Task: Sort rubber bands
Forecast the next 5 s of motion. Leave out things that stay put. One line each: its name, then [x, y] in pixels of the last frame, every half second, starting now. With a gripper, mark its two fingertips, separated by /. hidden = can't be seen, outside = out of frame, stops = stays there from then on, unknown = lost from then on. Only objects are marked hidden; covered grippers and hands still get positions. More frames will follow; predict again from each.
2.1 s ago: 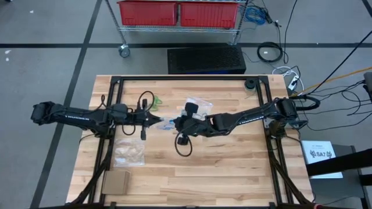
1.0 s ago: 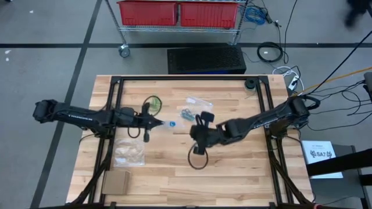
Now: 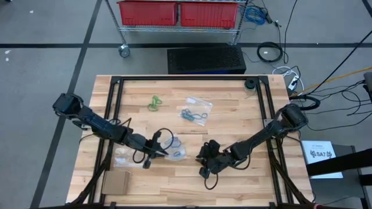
clear zip bag with blue rubber bands: [173, 149] [174, 152] [175, 154] [176, 157] [174, 156] [171, 153] [168, 152] [167, 152] [166, 152] [165, 152] [175, 154]
robot's left gripper: [168, 155]/[168, 157] [169, 157]/[167, 163] [168, 159]/[164, 169] [169, 153]/[167, 162] [170, 150]/[168, 158] [171, 141]/[171, 148] [171, 140]/[170, 147] [171, 138]/[170, 145] stops
robot's right gripper: [196, 159]/[196, 157] [191, 167]/[191, 164] [190, 171]/[190, 168] [193, 164]/[193, 164] [188, 152]/[188, 152] [199, 129]/[199, 129] [183, 151]/[185, 149] [179, 150]/[181, 149] [179, 153]/[184, 151] [178, 151]/[181, 149] [184, 144]/[184, 144]

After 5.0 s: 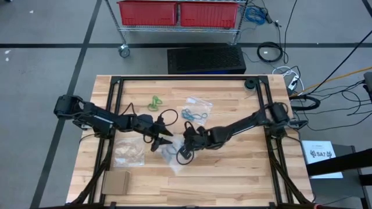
clear zip bag with blue rubber bands: [176, 154] [187, 127] [189, 127] [191, 127] [192, 128] [192, 129] [192, 128] [193, 127] [195, 126] [194, 125] [191, 122]
robot's left gripper: [173, 137]/[172, 144] [179, 123]/[178, 131] [186, 120]/[185, 128] [188, 121]/[188, 124] [188, 125]/[188, 125] [188, 126]/[188, 126] [188, 125]/[188, 125] [188, 122]/[188, 122] [188, 122]/[188, 122] [188, 122]/[188, 122] [187, 118]/[187, 118]
robot's right gripper: [184, 143]/[184, 143] [193, 128]/[193, 128] [199, 128]/[199, 128] [200, 128]/[200, 128] [199, 131]/[200, 129] [191, 128]/[193, 123] [191, 125]/[191, 125] [198, 128]/[198, 128] [208, 131]/[209, 131] [215, 131]/[215, 130] [218, 129]/[219, 127]

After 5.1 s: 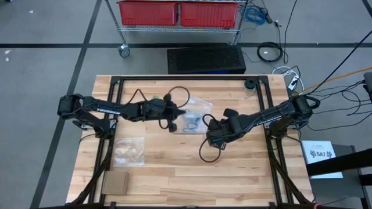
clear zip bag with blue rubber bands: [191, 122] [194, 108] [196, 106] stops
empty clear zip bag: [129, 152] [129, 152] [129, 152] [129, 152] [129, 152] [142, 151] [152, 149] [155, 149] [155, 149] [157, 148] [171, 142]
robot's left gripper: [186, 114]/[186, 114] [183, 95]/[183, 96] [182, 95]/[184, 101] [155, 129]/[155, 131] [139, 145]/[139, 146] [150, 153]/[150, 154] [172, 131]/[172, 132] [159, 132]/[159, 132] [159, 127]/[159, 127] stops
robot's right gripper: [219, 129]/[220, 126] [220, 126]/[222, 122] [213, 126]/[215, 122] [204, 140]/[204, 136] [201, 148]/[201, 148] [203, 155]/[203, 155] [204, 156]/[204, 156] [185, 158]/[185, 155] [169, 157]/[168, 153] [170, 157]/[169, 155] [185, 151]/[185, 151]

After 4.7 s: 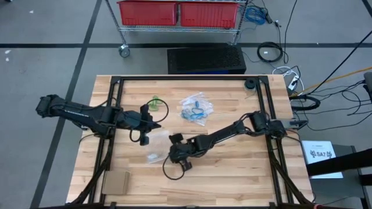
empty clear zip bag: [158, 147] [180, 139] [180, 141] [180, 141] [187, 146] [189, 147] [189, 147] [187, 146] [185, 145] stops
robot's left gripper: [160, 126]/[160, 126] [160, 126]/[160, 126] [160, 117]/[160, 117] [161, 121]/[161, 121] [161, 122]/[161, 122] [161, 120]/[161, 120] [162, 121]/[162, 121] [164, 121]/[164, 121] stops
robot's right gripper: [173, 155]/[173, 154] [193, 145]/[192, 143] [177, 148]/[178, 143] [177, 156]/[177, 156] [195, 160]/[195, 160] [213, 152]/[213, 152] [207, 144]/[207, 144] [194, 131]/[194, 131] [190, 134]/[191, 132] stops

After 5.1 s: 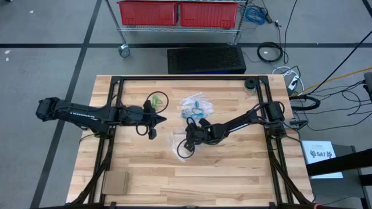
empty clear zip bag: [185, 144] [186, 145] [187, 145] [191, 135] [195, 125] [196, 121] [195, 121] [195, 122] [195, 123] [195, 126] [196, 128]
robot's left gripper: [166, 119]/[166, 119] [167, 117]/[167, 117] [167, 117]/[167, 117] [172, 117]/[172, 117] [179, 117]/[179, 119] [183, 118]/[183, 123] [186, 118]/[186, 123] [186, 120]/[186, 120] [186, 123]/[186, 123] [185, 128]/[185, 128] [185, 128]/[185, 128]
robot's right gripper: [188, 134]/[190, 132] [187, 138]/[191, 131] [190, 134]/[192, 131] [194, 125]/[194, 125] [198, 122]/[198, 122] [196, 120]/[196, 120] [196, 120]/[196, 120] [196, 120]/[196, 120] [190, 127]/[191, 120] [186, 128]/[187, 123] [186, 127]/[186, 126]

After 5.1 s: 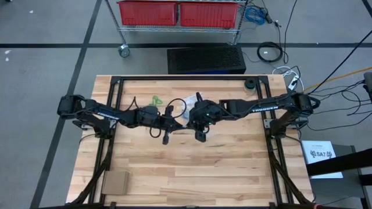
robot's right gripper: [186, 127]/[186, 126] [187, 128]/[187, 127] [187, 128]/[187, 128] [188, 128]/[188, 128] [195, 135]/[195, 135] [203, 140]/[203, 140] [205, 139]/[206, 136] [198, 123]/[198, 123] [195, 125]/[195, 125] stops

